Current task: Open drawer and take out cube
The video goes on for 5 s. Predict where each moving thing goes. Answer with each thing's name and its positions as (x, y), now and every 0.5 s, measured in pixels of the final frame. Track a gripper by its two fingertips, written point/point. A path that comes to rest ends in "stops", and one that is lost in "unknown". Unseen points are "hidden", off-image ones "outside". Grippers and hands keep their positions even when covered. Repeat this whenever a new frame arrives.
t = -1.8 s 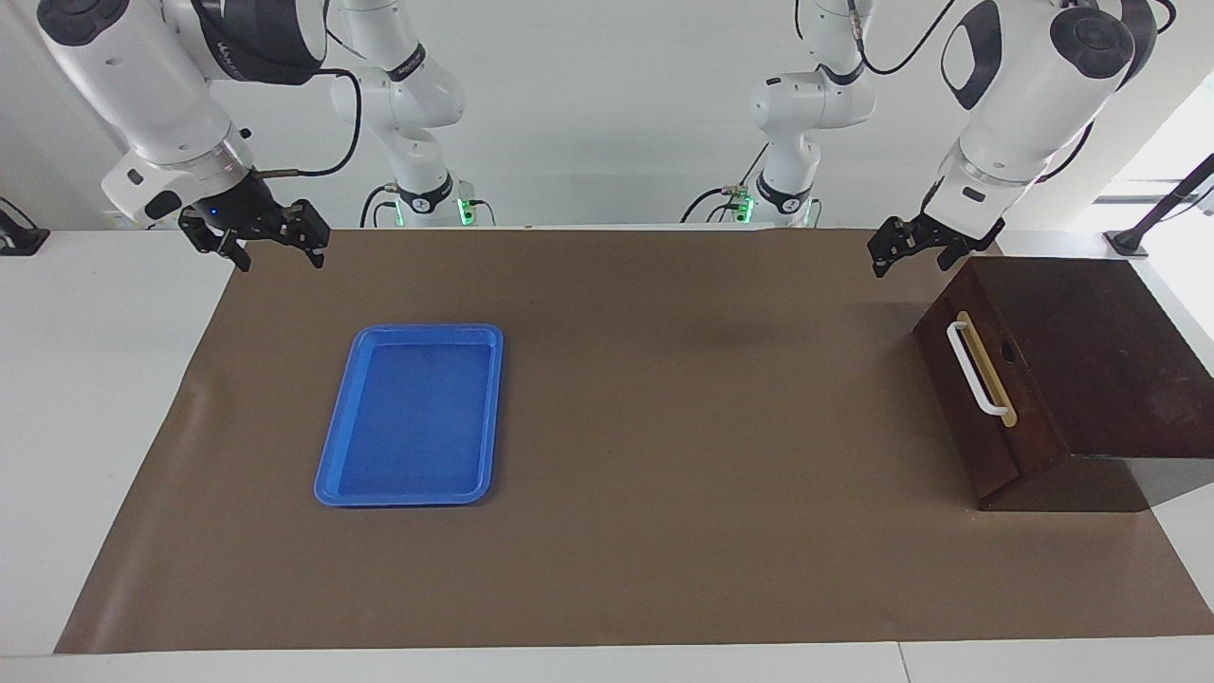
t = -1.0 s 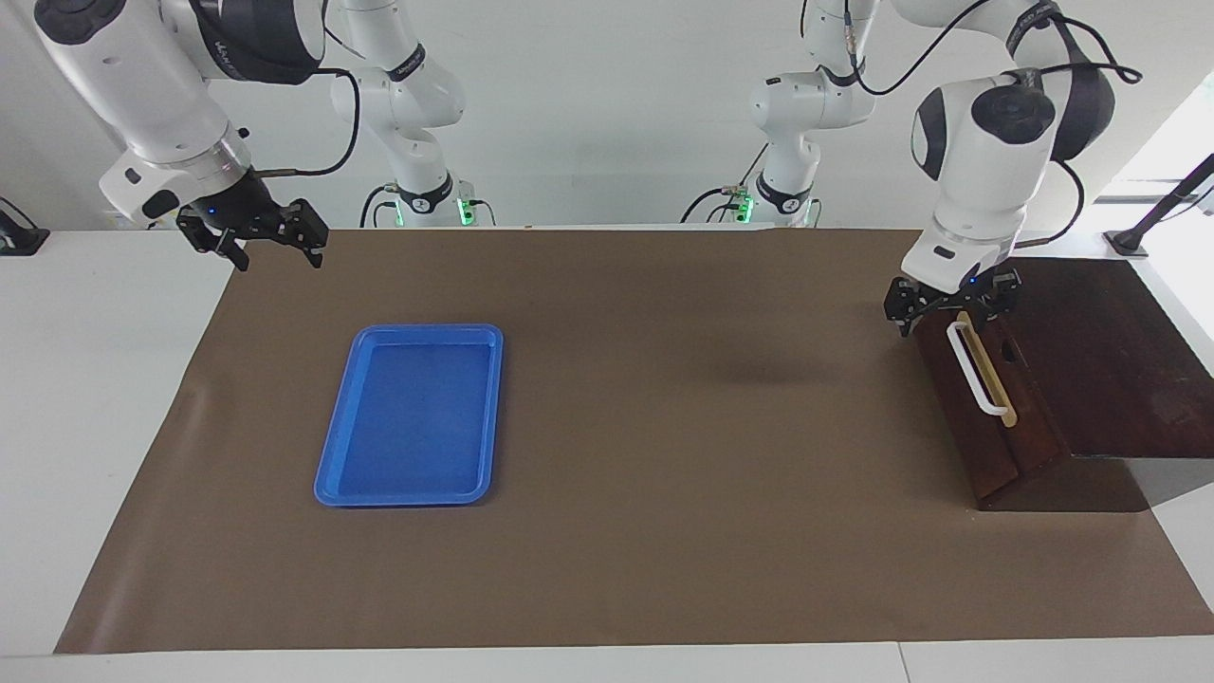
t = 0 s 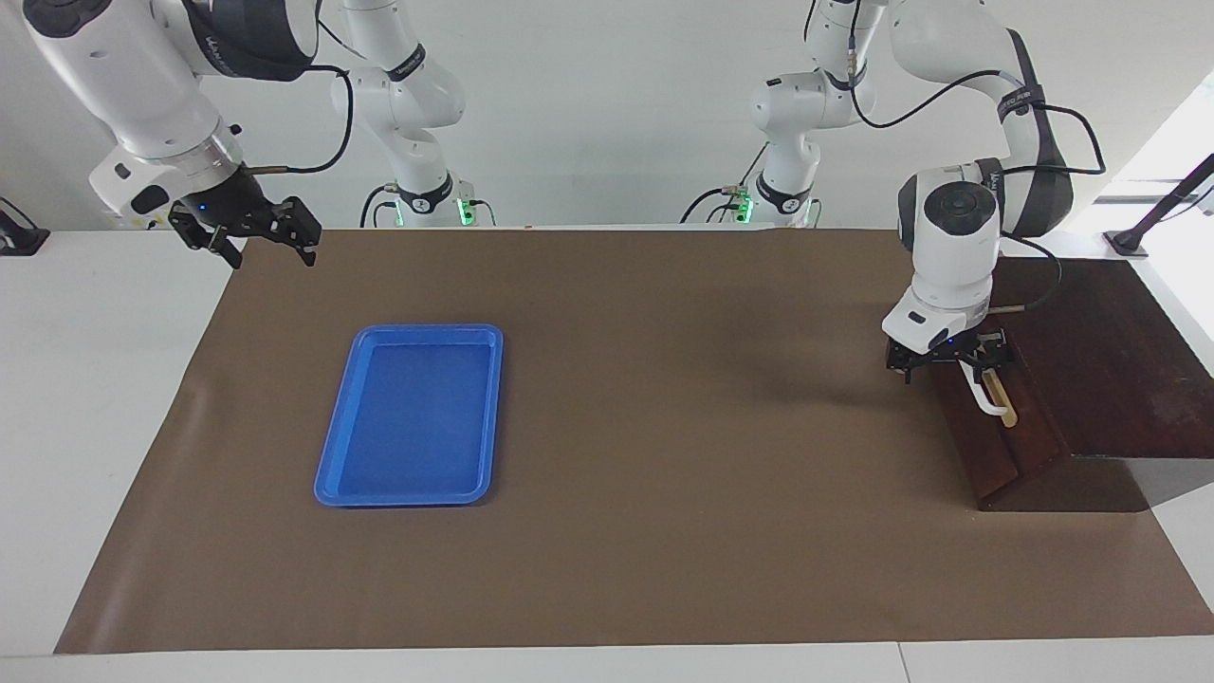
yellow cube: hidden hidden (960, 360) (942, 360) (931, 361) (930, 361) (929, 360) (929, 360) (900, 347) (855, 335) (757, 329)
wooden drawer with white handle: (1060, 372) (1060, 372) (1008, 372) (958, 372) (947, 372) stops
robot's left gripper: (913, 380)/(977, 378) (920, 382)/(984, 380) (874, 392)/(935, 390) (800, 387)/(858, 383) (843, 355)/(903, 341) (947, 363)/(982, 333) (943, 375)/(963, 339) (935, 380)/(948, 351) (960, 363)/(971, 340) (838, 354)/(838, 325) (737, 350)/(725, 323)
robot's right gripper: (234, 262)/(302, 261) (236, 262)/(304, 261) (236, 262)/(304, 261) (238, 262)/(306, 262) (240, 264)/(309, 265) (241, 264)/(309, 265) (290, 265)/(349, 274) (399, 266)/(444, 288) (476, 281)/(508, 312) (550, 305)/(572, 341) (579, 307)/(594, 345)

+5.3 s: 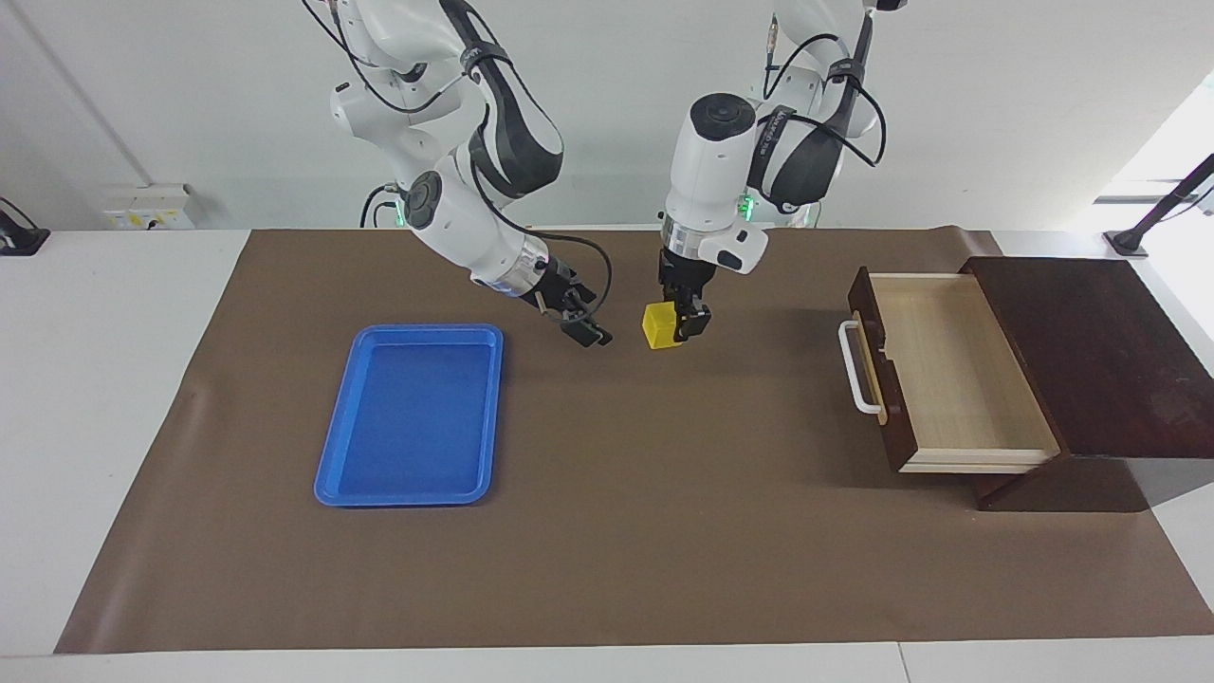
yellow cube: (662, 324) (635, 313) (631, 309) (630, 309) (630, 310) (632, 310) (610, 323) (554, 352) (461, 379) (422, 381) (415, 382)
wooden drawer with white handle: (947, 372) (947, 372) (947, 372) (947, 372) (947, 372) (947, 372) (947, 372) (947, 372) (947, 372) (952, 372) (1002, 372)
robot's left gripper: (681, 341)/(669, 317) (647, 326)/(637, 303) (646, 324)/(637, 301) (644, 325)/(634, 302) (647, 327)/(637, 305) (648, 327)/(637, 304) (672, 332)/(652, 293) (810, 375)/(786, 332) (867, 384)/(851, 338) (887, 386)/(873, 340) (932, 385)/(917, 339)
robot's right gripper: (592, 302)/(606, 341) (604, 315)/(619, 353) (612, 313)/(627, 351) (618, 307)/(634, 346) (626, 316)/(635, 339) (627, 315)/(636, 338) (625, 317)/(633, 340) (552, 361)/(552, 388) (463, 380)/(460, 408) (427, 381)/(424, 407) (421, 384)/(418, 408)

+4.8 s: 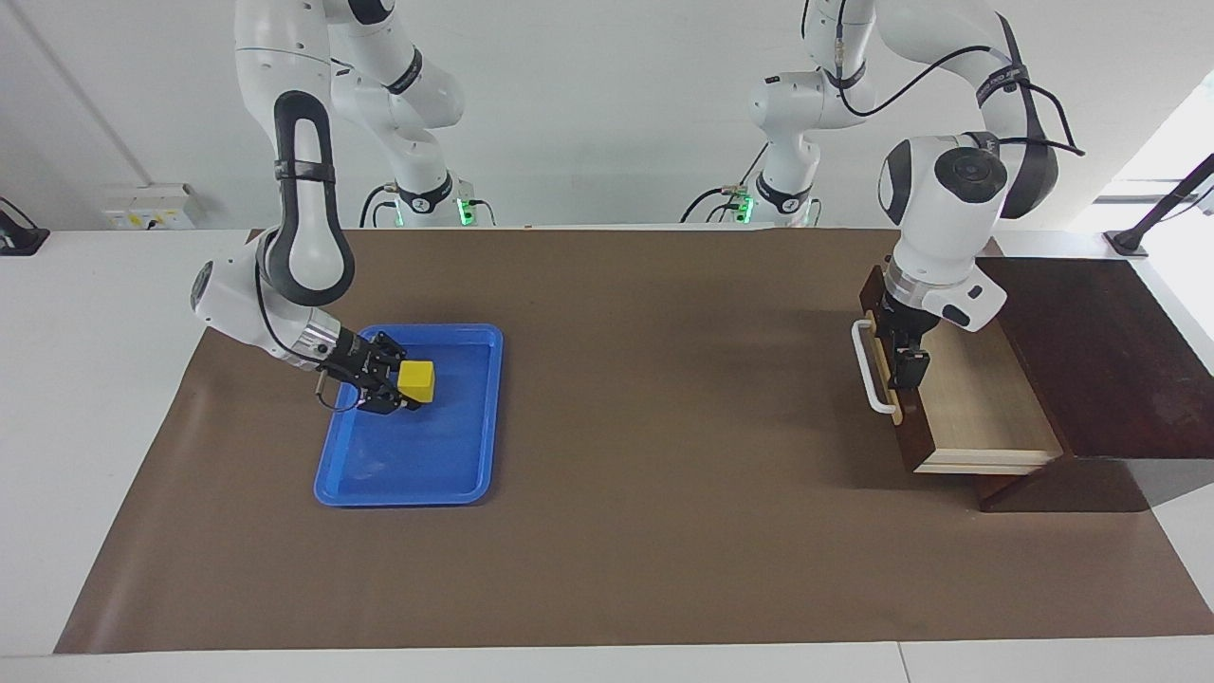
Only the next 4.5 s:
wooden drawer with white handle: (960, 372) (1056, 372) stops
robot's left gripper: (898, 385)/(884, 339) (1006, 383)/(986, 337) (988, 386)/(974, 340) (911, 326)/(935, 286) (868, 280)/(921, 265) (863, 272)/(919, 260) (859, 271)/(916, 260) (872, 265)/(929, 256) stops
robot's right gripper: (422, 382)/(418, 407) (420, 385)/(417, 409) (419, 385)/(415, 412) (415, 376)/(410, 417) (402, 362)/(402, 405) (353, 314)/(369, 353) (285, 287)/(345, 295) (273, 263)/(342, 257) (264, 260)/(332, 255) (258, 262)/(328, 258)

